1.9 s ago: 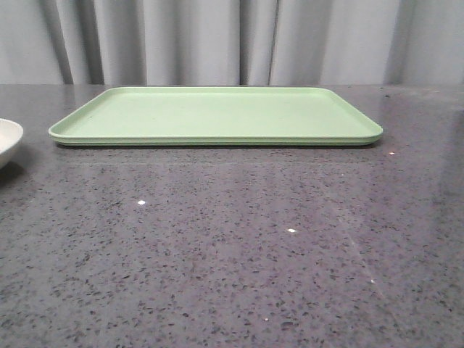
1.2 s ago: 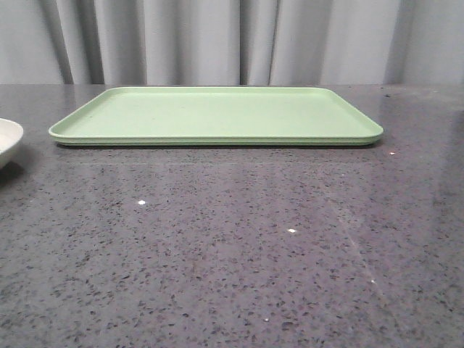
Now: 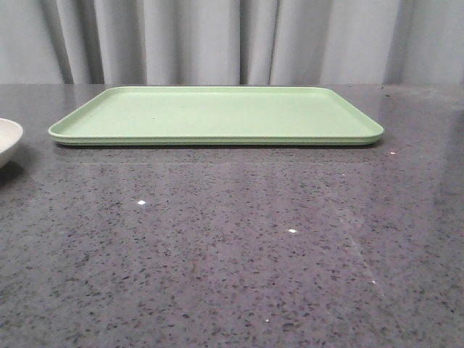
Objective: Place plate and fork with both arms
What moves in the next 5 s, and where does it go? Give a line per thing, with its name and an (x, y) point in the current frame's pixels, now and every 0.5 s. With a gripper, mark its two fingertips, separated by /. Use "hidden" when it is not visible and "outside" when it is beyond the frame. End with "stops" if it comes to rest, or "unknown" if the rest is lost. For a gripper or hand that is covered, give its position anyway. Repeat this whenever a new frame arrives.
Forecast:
pale pink plate: (9, 141) (9, 141) (9, 141) (9, 141) (9, 141) (9, 141) (9, 141) (8, 140) (10, 141) (27, 136) (48, 53)
yellow fork: hidden hidden hidden hidden hidden hidden hidden hidden hidden (14, 128) (36, 47)

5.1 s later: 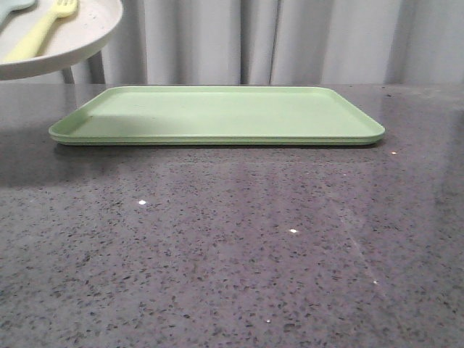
pale pink plate: (52, 36) (147, 42) (219, 72) (214, 97) (212, 105) stops
yellow fork: (40, 30) (181, 38) (241, 71) (236, 97) (233, 104) stops
light blue spoon: (11, 10) (141, 41) (207, 71) (203, 96) (201, 102) stops
robot's left gripper: outside (71, 42)/(72, 41) (144, 71)/(146, 70) (144, 97)/(145, 96) (138, 98)/(149, 92) (121, 74)/(139, 66) (48, 21)/(69, 14) outside outside outside outside
robot's right gripper: outside outside outside outside outside outside outside outside outside (228, 37)/(267, 42) (224, 93)/(261, 96)

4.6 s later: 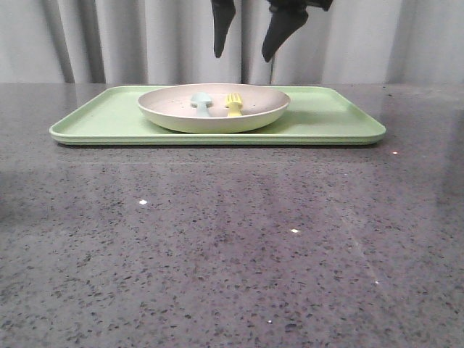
yellow fork: (233, 106) (233, 106) (237, 106) (243, 105) (257, 97) (289, 79) (321, 61) (331, 73) (300, 111) stops
robot's right gripper: (225, 49)/(263, 54) (224, 99)/(261, 101) (226, 105)/(259, 107) (239, 109)/(247, 110) (240, 109)/(246, 110) (253, 64)/(260, 65) (321, 52)/(328, 52) (325, 76)/(332, 77) (302, 94)/(322, 98) (303, 76)/(326, 81) (330, 35)/(356, 39)

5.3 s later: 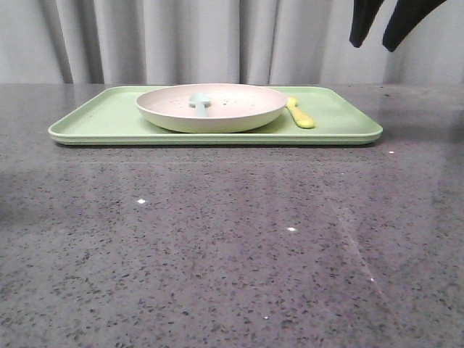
robot's right gripper: (361, 38)/(390, 43) (417, 21)/(443, 27) outside outside stops

